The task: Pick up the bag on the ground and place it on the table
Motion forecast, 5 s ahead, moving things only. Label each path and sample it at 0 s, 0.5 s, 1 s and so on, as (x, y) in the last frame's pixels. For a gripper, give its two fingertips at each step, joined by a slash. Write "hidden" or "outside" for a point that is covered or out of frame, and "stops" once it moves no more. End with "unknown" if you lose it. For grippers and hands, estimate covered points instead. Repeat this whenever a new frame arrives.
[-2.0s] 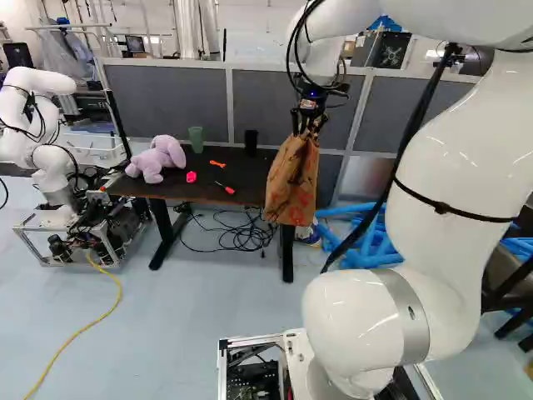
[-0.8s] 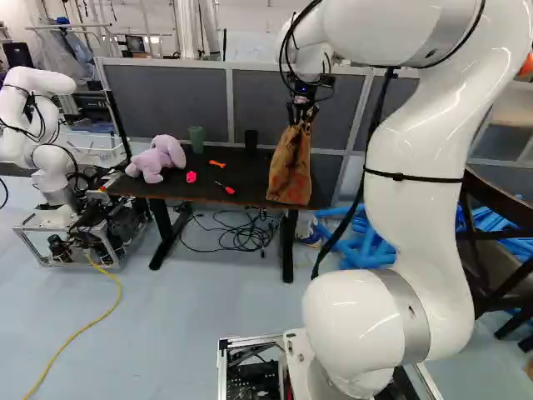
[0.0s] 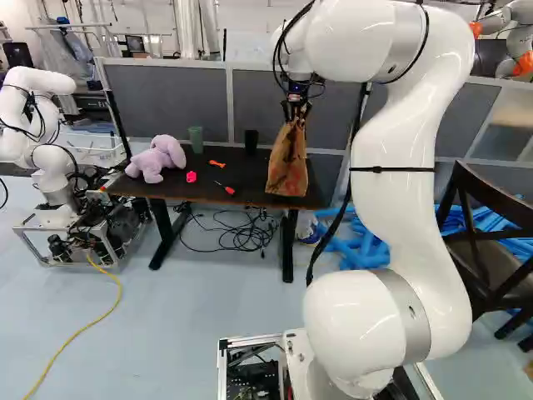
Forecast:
robot's right gripper: (293, 139)/(294, 139) (290, 139)/(291, 139) (287, 140)/(288, 140) (286, 140)/(287, 140) (286, 140)/(287, 140) (286, 140)/(286, 140) (286, 140)/(286, 140) (285, 140)/(286, 140) (282, 146)/(283, 145) (280, 152)/(281, 152) (278, 152)/(283, 151)

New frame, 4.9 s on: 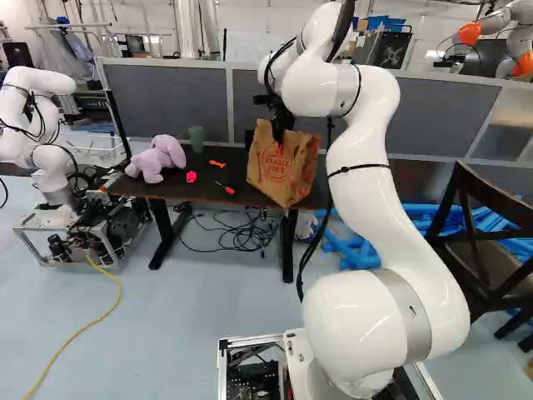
brown paper bag: (283, 164) (283, 164) (283, 164) (283, 164) (283, 164) (283, 163) (283, 162) (282, 159) (280, 154) (278, 148) (276, 144)
robot's right gripper: (280, 152)/(282, 152) (271, 151)/(291, 147) (269, 143)/(294, 137) (270, 136)/(296, 130) (272, 129)/(299, 124) (273, 122)/(301, 117) stops

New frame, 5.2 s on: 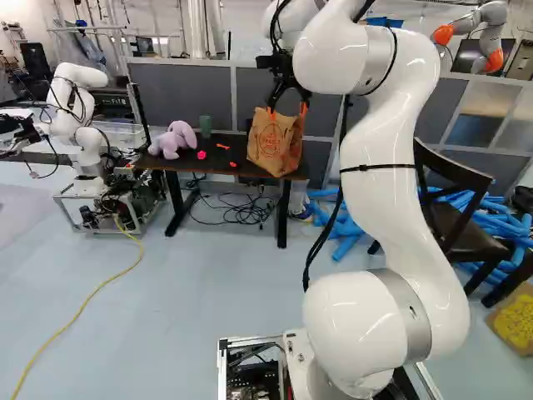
robot's right gripper: (273, 122)/(301, 117) (273, 122)/(301, 117) (273, 122)/(301, 117) (273, 124)/(300, 119) (271, 128)/(299, 122) (270, 132)/(298, 126) (269, 139)/(297, 133) (268, 147)/(298, 141) (269, 155)/(300, 150) (271, 163)/(303, 159) (272, 170)/(306, 167)

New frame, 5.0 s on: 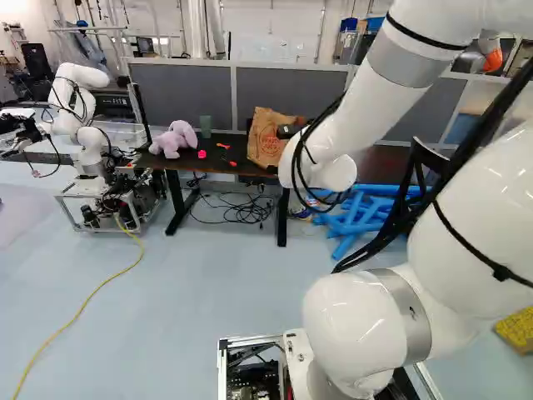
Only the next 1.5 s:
robot's right gripper: (272, 170)/(306, 167) (274, 175)/(309, 173) (275, 179)/(311, 177) (276, 179)/(312, 178)

